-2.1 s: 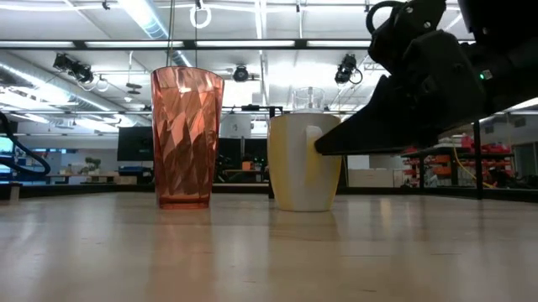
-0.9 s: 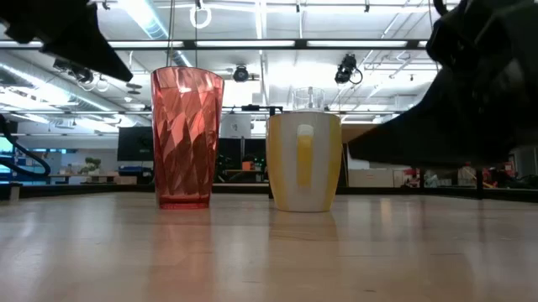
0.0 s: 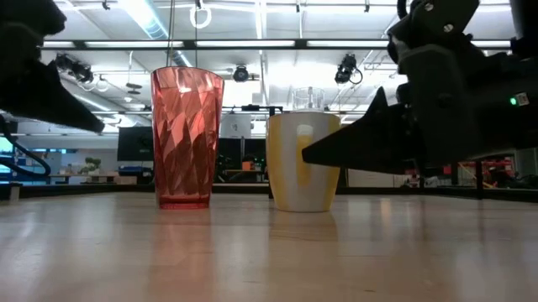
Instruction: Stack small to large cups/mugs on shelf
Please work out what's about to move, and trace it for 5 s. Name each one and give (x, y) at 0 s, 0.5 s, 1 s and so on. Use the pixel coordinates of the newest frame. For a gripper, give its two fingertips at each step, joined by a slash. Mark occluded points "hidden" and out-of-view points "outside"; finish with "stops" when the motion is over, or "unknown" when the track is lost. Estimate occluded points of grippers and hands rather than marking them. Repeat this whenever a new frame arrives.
robot's left gripper: (102, 130)/(103, 129) (103, 148)/(105, 148) stops
robot's right gripper: (304, 160)/(309, 161) (303, 160)/(308, 160) (316, 162)/(322, 162) (299, 175)/(305, 174) (295, 162)/(301, 162) (287, 164)/(294, 164) (286, 165)/(292, 165) (283, 155)/(290, 156) (279, 150)/(286, 151) (283, 151)/(284, 151) (288, 149)/(288, 149)

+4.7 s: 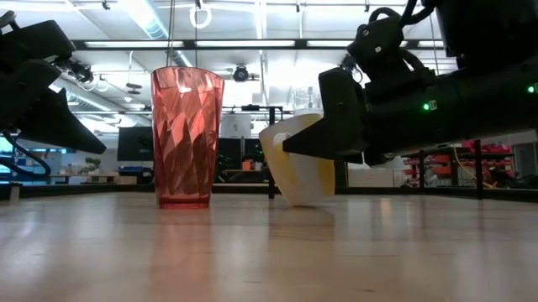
yellow and white mug: (298, 160) (304, 162) (311, 164) (318, 165) stops
robot's left gripper: (101, 151)/(103, 151) (101, 151)/(103, 151) (101, 151)/(103, 151) (101, 151)/(103, 151) (101, 151)/(103, 151) (99, 154)/(101, 154) (94, 165)/(97, 166) (93, 169)/(95, 170) stops
robot's right gripper: (286, 149)/(287, 149) (289, 149)/(290, 149) (290, 157)/(295, 158) (340, 107)/(343, 108) (347, 42)/(349, 45) (346, 92)/(350, 98) (327, 89)/(332, 92) (334, 119)/(338, 121) (337, 128)/(342, 129) (336, 133)/(340, 134) (335, 136)/(340, 137)

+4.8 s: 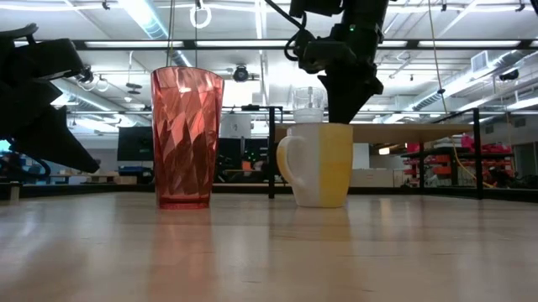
yellow and white mug: (316, 165) (319, 165) (321, 165) (319, 165) (327, 163) (335, 163) (342, 160) (352, 136) (355, 86) (365, 72) (374, 87)
robot's left gripper: (93, 169)/(95, 170) (93, 169)/(95, 170) (93, 169)/(95, 170) (93, 169)/(95, 170) (93, 169)/(95, 170) (93, 169)/(95, 170) (93, 169)/(95, 170) (94, 169)/(95, 170) (94, 169)/(94, 170) (103, 167)/(103, 167) (118, 155)/(119, 155)
robot's right gripper: (335, 135)/(339, 136) (336, 136)/(340, 137) (336, 129)/(342, 131) (336, 128)/(342, 130) (345, 140)/(351, 141) (351, 149)/(356, 149) (341, 139)/(342, 139) (353, 115)/(353, 116) (353, 63)/(353, 64) (376, 52)/(377, 52) (375, 80)/(375, 80)

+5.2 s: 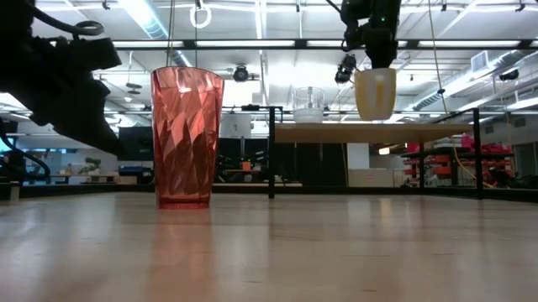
yellow and white mug: (375, 94) (364, 95) (359, 102) stops
robot's right gripper: (376, 84)/(376, 84) (364, 85)/(364, 85) (358, 94)/(358, 94) (356, 96)/(356, 97) (358, 97)/(359, 98) (354, 97)/(355, 97) (358, 79)/(359, 79) (358, 36)/(358, 36) (358, 73)/(358, 73) (348, 80)/(348, 80) (347, 89)/(347, 89)

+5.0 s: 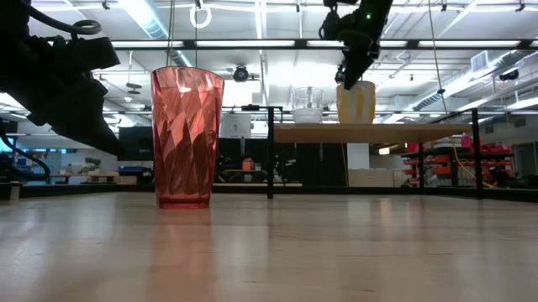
tall red translucent cup: (187, 138) (187, 138) (187, 138) (187, 138) (187, 138) (187, 138) (187, 138) (188, 138) (195, 137) (202, 137) (212, 137)
robot's left gripper: (122, 153)/(123, 154) (122, 153)/(123, 154) (122, 154)/(123, 154) (122, 153)/(123, 154) (127, 153)/(128, 153) (115, 179)/(116, 179) (143, 186)/(143, 186) (144, 193)/(143, 194) (150, 189)/(147, 193) (169, 183)/(162, 181) (198, 164)/(193, 156)
robot's right gripper: (347, 89)/(347, 89) (356, 93)/(356, 93) (346, 68)/(346, 68) outside outside/(432, 0) (412, 115)/(412, 115) (383, 153)/(383, 153) (382, 163)/(383, 162) (375, 174)/(378, 172) (365, 170)/(370, 168) (354, 165)/(359, 163)

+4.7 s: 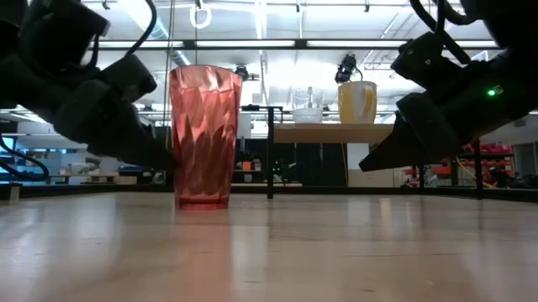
tall red translucent cup: (204, 137) (218, 136) (231, 136) (245, 136) (264, 131) (280, 129) (289, 131) stops
robot's left gripper: (182, 170)/(177, 166) (208, 154)/(202, 146) (216, 143)/(212, 134) (218, 144)/(214, 130) (237, 159)/(236, 147) (261, 157)/(260, 145) (260, 158)/(260, 145) (266, 152)/(265, 138) (267, 150)/(266, 135) (263, 159)/(262, 143) (262, 161)/(261, 146)
robot's right gripper: (362, 169)/(367, 168) (351, 166)/(356, 164) (351, 166)/(355, 164) (327, 155)/(331, 154) (304, 149)/(307, 150) (308, 155)/(311, 156) (342, 162)/(343, 162) (319, 153)/(320, 153) (315, 153)/(315, 153) (321, 158)/(323, 158) (358, 174)/(359, 172)

